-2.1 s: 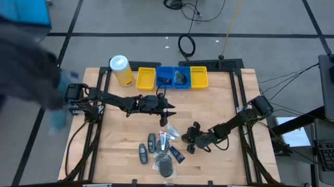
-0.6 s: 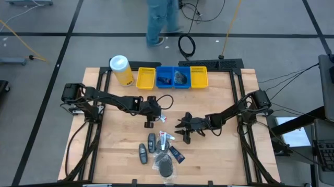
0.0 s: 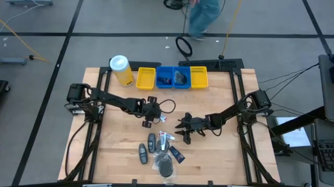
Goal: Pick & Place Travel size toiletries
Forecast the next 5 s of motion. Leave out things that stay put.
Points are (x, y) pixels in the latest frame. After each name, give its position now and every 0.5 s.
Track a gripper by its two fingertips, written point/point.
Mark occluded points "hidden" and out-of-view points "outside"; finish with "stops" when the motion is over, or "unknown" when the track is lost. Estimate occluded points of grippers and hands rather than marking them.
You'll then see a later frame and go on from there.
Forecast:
white toothpaste tube: (161, 116) (160, 116) (161, 115) (162, 115) (162, 112) (164, 101) (160, 86) (153, 74) (148, 70) (149, 70) (144, 80)
robot's left gripper: (157, 110)/(156, 115) (155, 106)/(154, 111) (156, 109)/(154, 114) (156, 112)/(156, 114) (157, 109)/(156, 111) (157, 100)/(157, 101) (152, 85)/(152, 87) (146, 77)/(147, 78) (143, 75)/(144, 76) stops

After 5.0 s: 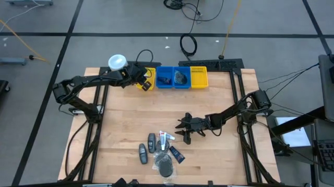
white toothpaste tube: (167, 136) (167, 136) (167, 136) (167, 135) (167, 135) (166, 135) (166, 134) (165, 133) (167, 126) (168, 121) (169, 118)
robot's left gripper: (144, 75)/(146, 77) (146, 76)/(148, 78) (156, 84)/(157, 86) (161, 90)/(162, 92) (163, 94)/(164, 96) (163, 95)/(164, 97) (164, 99)/(165, 102) (164, 101)/(165, 104) (164, 101)/(165, 104) (166, 112)/(166, 115) (166, 112)/(166, 114)
robot's right gripper: (174, 132)/(175, 128) (175, 133)/(175, 129) (176, 140)/(176, 136) (177, 141)/(177, 136) (174, 142)/(174, 138) (172, 139)/(173, 134) (172, 136)/(172, 134) (172, 136)/(172, 134) (173, 127)/(173, 126) (175, 119)/(175, 117) (175, 118)/(175, 116)

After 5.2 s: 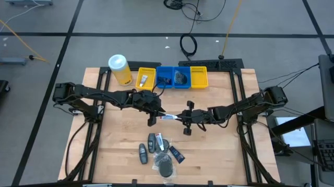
white toothpaste tube: (169, 117) (171, 114) (171, 110) (172, 107) (172, 106) (172, 106) (172, 104) (169, 89) (155, 79) (149, 78) (148, 79)
robot's left gripper: (165, 112)/(165, 115) (163, 108)/(163, 110) (163, 105)/(163, 107) (166, 104)/(166, 106) (166, 104)/(166, 104) (166, 104)/(166, 104) (167, 103)/(167, 103) (164, 88)/(164, 88) (153, 80)/(153, 80) (145, 76)/(145, 76) (144, 77)/(144, 77)
robot's right gripper: (175, 118)/(176, 116) (178, 114)/(178, 113) (178, 112)/(178, 111) (179, 108)/(179, 107) (179, 108)/(180, 106) (179, 109)/(180, 105) (180, 111)/(182, 104) stops

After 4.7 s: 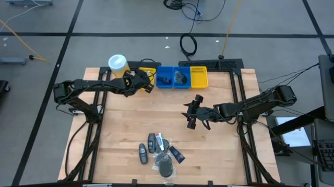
robot's left gripper: (143, 77)/(143, 77) (143, 77)/(144, 77) (143, 77)/(145, 78) (154, 96)/(155, 98) (153, 115)/(154, 117) (150, 128)/(151, 130) (150, 135)/(152, 138) (148, 136)/(153, 140) (149, 139)/(155, 142) (150, 136)/(156, 139) (152, 138)/(157, 141)

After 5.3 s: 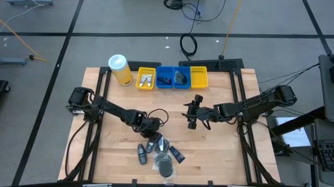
gray roll-on deodorant: (151, 143) (151, 142) (157, 127) (164, 112) (170, 105) (174, 104) (177, 103) (178, 102) (179, 100) (180, 97) (183, 87)
robot's left gripper: (152, 138)/(157, 141) (153, 137)/(157, 139) (159, 123)/(162, 126) (167, 104)/(169, 109) (172, 99)/(174, 105) (176, 99)/(179, 106) (179, 99)/(181, 105) (178, 97)/(181, 105) (177, 97)/(180, 105) (172, 92)/(176, 100) (172, 95)/(176, 103)
robot's right gripper: (182, 112)/(184, 105) (182, 112)/(183, 105) (181, 114)/(183, 106) (177, 120)/(178, 113) (175, 115)/(177, 108) (174, 110)/(177, 102) (174, 107)/(176, 101) (174, 106)/(176, 102) (175, 105)/(176, 101) (177, 101)/(179, 97) (182, 91)/(184, 88)

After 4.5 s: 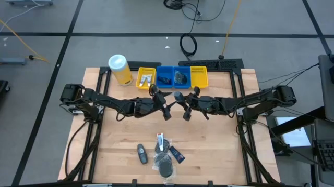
gray roll-on deodorant: (180, 98) (183, 87) (190, 80) (197, 74) (197, 73) (197, 74) (196, 76) stops
robot's left gripper: (172, 93)/(177, 101) (172, 95)/(176, 102) (175, 104)/(178, 112) stops
robot's right gripper: (177, 101)/(179, 98) (181, 92)/(183, 89) (189, 82)/(192, 79) (194, 78)/(197, 76) (195, 78)/(198, 76) (194, 79)/(198, 76) (194, 78)/(198, 76) (194, 75)/(200, 72) (186, 87)/(189, 83) (181, 110)/(181, 104) (183, 135)/(182, 129)

